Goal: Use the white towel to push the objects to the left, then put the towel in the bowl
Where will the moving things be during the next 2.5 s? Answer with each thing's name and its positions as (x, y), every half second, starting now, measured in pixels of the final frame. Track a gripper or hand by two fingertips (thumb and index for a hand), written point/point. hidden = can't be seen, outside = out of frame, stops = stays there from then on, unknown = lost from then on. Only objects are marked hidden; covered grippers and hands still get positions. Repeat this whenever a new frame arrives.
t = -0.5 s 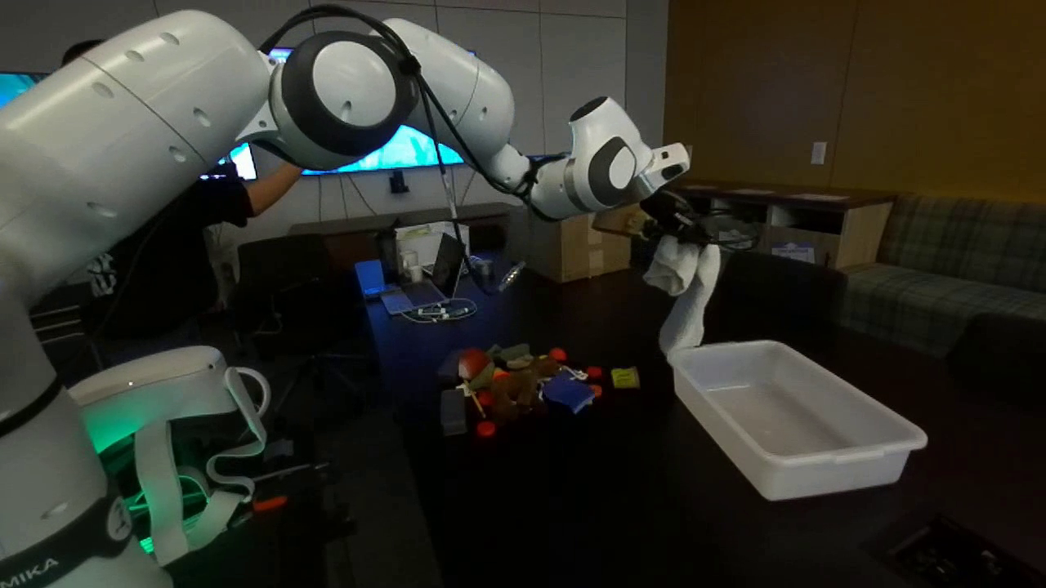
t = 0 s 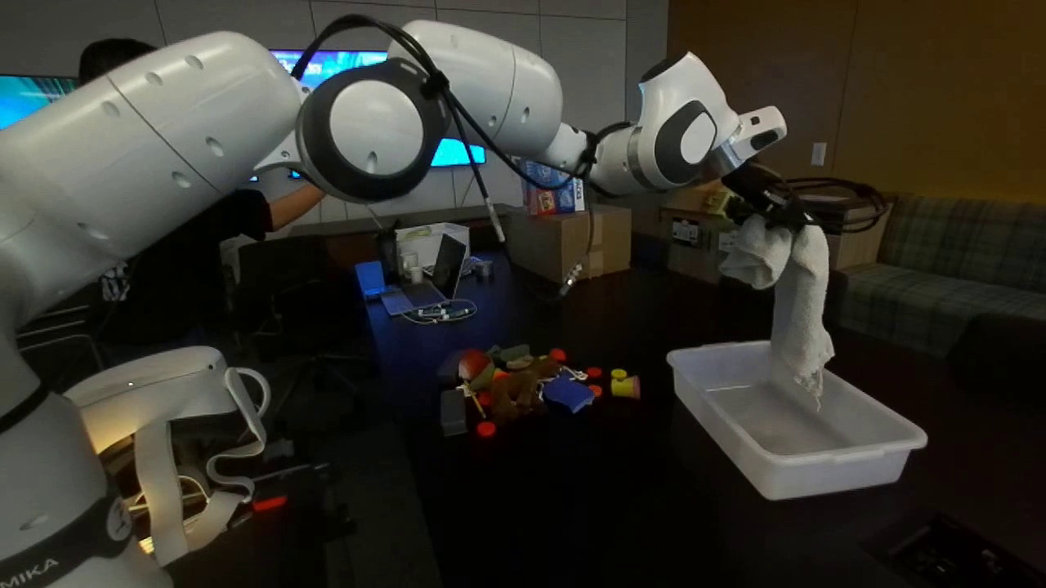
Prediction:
white towel: (789, 301) (780, 347) (770, 394) (767, 413) stops
human hand: outside outside (229, 304)/(224, 314) (224, 306)/(219, 317) (202, 313)/(197, 324) (180, 322)/(175, 333)
gripper: (782, 236)/(776, 235) (798, 266)/(767, 262) (822, 264)/(765, 265) (814, 285)/(750, 282) (795, 326)/(728, 314) (793, 385)/(717, 359)

